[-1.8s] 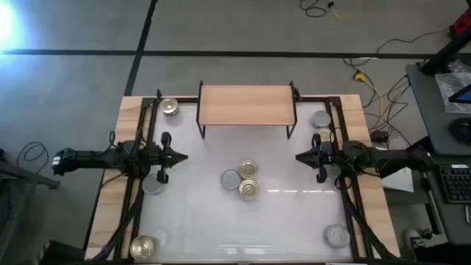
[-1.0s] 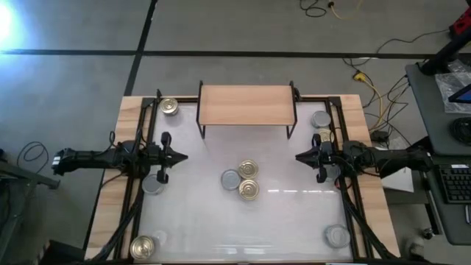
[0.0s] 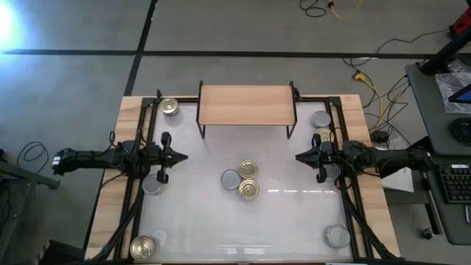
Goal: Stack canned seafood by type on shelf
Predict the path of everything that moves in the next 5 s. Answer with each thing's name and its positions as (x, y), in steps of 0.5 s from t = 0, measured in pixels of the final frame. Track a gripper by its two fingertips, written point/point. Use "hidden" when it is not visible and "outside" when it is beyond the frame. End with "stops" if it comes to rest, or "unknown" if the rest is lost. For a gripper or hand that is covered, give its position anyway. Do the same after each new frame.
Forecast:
gold-lidded can: (249, 190) (249, 190) (249, 190) (249, 190) (249, 190) (249, 190) (248, 190) (247, 191) (246, 190) (243, 196) (240, 202)
robot's left gripper: (189, 158)/(189, 158) (189, 158)/(189, 158) (189, 158)/(189, 158) (189, 158)/(189, 158) (189, 158)/(189, 158) (189, 158)/(189, 158) (189, 158)/(189, 158) (189, 158)/(189, 158) (188, 157)/(188, 157) (181, 173)/(181, 173) (189, 171)/(189, 171)
robot's right gripper: (295, 160)/(295, 159) (295, 159)/(295, 158) (296, 147)/(296, 146) (288, 162)/(287, 161) (280, 185)/(280, 184) (271, 200)/(273, 188) (255, 204)/(259, 186) (246, 201)/(252, 184) (247, 201)/(251, 183) (247, 208)/(245, 189) (245, 211)/(240, 192)

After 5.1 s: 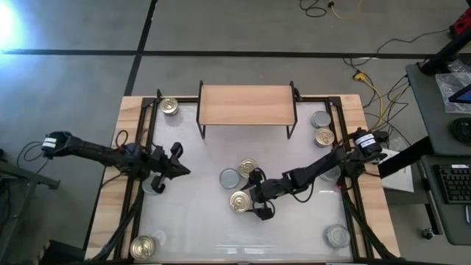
gold-lidded can: (240, 202) (240, 202) (240, 202) (240, 202) (243, 202) (245, 202) (246, 203) (246, 205) (247, 206) (246, 206) (253, 195)
robot's left gripper: (191, 173)/(191, 173) (201, 183)/(201, 183) (215, 207)/(215, 207) (224, 209)/(224, 211) (236, 209)/(235, 218) (231, 198)/(231, 206) (236, 204)/(235, 213) (233, 203)/(232, 212) (240, 201)/(240, 209) (241, 201)/(241, 208) (227, 194)/(227, 201)
robot's right gripper: (245, 211)/(240, 191) (252, 212)/(252, 192) (256, 217)/(258, 197) (253, 219)/(256, 200) (252, 216)/(255, 196) (254, 215)/(256, 195) (252, 210)/(254, 191) (259, 215)/(260, 195) (246, 217)/(247, 197) (244, 215)/(245, 196) (253, 209)/(252, 190)

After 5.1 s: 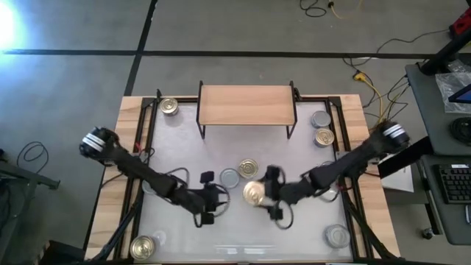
gold-lidded can: (255, 193) (266, 129) (265, 107) (266, 108) (266, 108) (266, 108) (267, 108) (267, 107) (265, 107) (268, 98) (270, 95)
robot's left gripper: (227, 194)/(227, 201) (224, 175)/(224, 182) (235, 126)/(236, 132) (258, 100)/(259, 104) (266, 101)/(267, 105) (263, 106)/(264, 110) (267, 103)/(267, 107) (262, 97)/(262, 102) (236, 116)/(237, 120) (224, 128)/(224, 131) (221, 129)/(221, 133)
robot's right gripper: (254, 202)/(254, 183) (260, 134)/(265, 117) (261, 115)/(266, 101) (262, 117)/(266, 101) (262, 118)/(266, 102) (267, 119)/(270, 103) (275, 110)/(280, 92) (267, 106)/(272, 93) (261, 104)/(263, 100) (265, 93)/(266, 91) (267, 89)/(269, 84)

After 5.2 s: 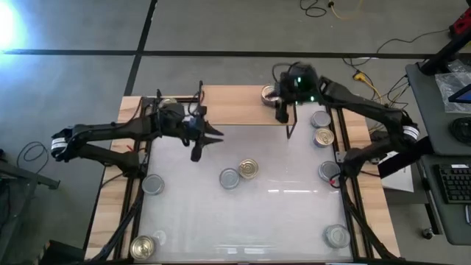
gold-lidded can: (248, 169) (248, 169) (248, 169) (247, 171) (251, 186) (253, 196) stops
silver can: (230, 178) (230, 178) (223, 178) (209, 179) stops
robot's left gripper: (224, 137)/(224, 141) (226, 173)/(226, 177) (228, 176)/(229, 180) (203, 173)/(204, 176) (219, 187)/(220, 191) (238, 182)/(238, 186) (236, 199)/(236, 203) (228, 191)/(229, 195) (235, 179)/(235, 183) (239, 188)/(239, 192) (241, 192)/(241, 196)
robot's right gripper: (262, 107)/(263, 100) (258, 163)/(258, 156) (244, 178)/(246, 171) (238, 171)/(241, 165) (248, 207)/(248, 200) (265, 210)/(266, 201) (259, 187)/(262, 178) (267, 204)/(269, 193) (259, 206)/(264, 189) (250, 204)/(255, 187) (249, 205)/(253, 187)

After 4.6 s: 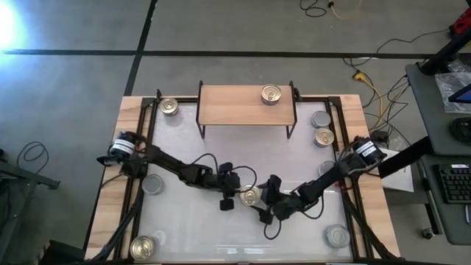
gold-lidded can: (250, 195) (249, 196) (249, 194) (248, 194) (247, 194) (246, 194) (246, 195) (246, 197) (246, 197) (261, 177) (266, 127)
robot's left gripper: (241, 190)/(241, 193) (238, 194)/(238, 197) (233, 190)/(233, 194) (239, 179)/(239, 183) (240, 185)/(240, 188) (239, 189)/(239, 193) (239, 190)/(239, 193) (240, 190)/(240, 194) (238, 192)/(238, 195) (224, 197)/(224, 201) (227, 185)/(227, 189)
robot's right gripper: (249, 204)/(254, 186) (250, 206)/(253, 188) (258, 205)/(261, 188) (256, 210)/(264, 193) (243, 202)/(254, 187) (240, 200)/(250, 186) (240, 202)/(250, 186) (238, 201)/(246, 184) (240, 205)/(247, 187) (258, 185)/(263, 166) (261, 136)/(266, 118)

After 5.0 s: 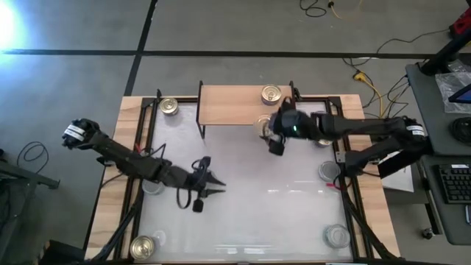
gold-lidded can: (266, 127) (269, 118) (269, 118) (270, 113) stops
robot's left gripper: (227, 185)/(227, 189) (236, 158)/(235, 162) (241, 144)/(241, 148) (262, 122)/(262, 126) (267, 108)/(268, 112) (271, 107)/(271, 110) (271, 108)/(272, 111) (270, 108)/(271, 111) (269, 104)/(270, 107) (274, 109)/(274, 112) (270, 109)/(270, 112)
robot's right gripper: (261, 136)/(266, 118) (265, 128)/(269, 111) (264, 128)/(269, 111) (264, 126)/(270, 110) (263, 121)/(270, 106) (263, 123)/(270, 107) (269, 125)/(275, 109) (271, 126)/(277, 110) (270, 123)/(276, 107) (264, 122)/(271, 106) (266, 122)/(273, 106)

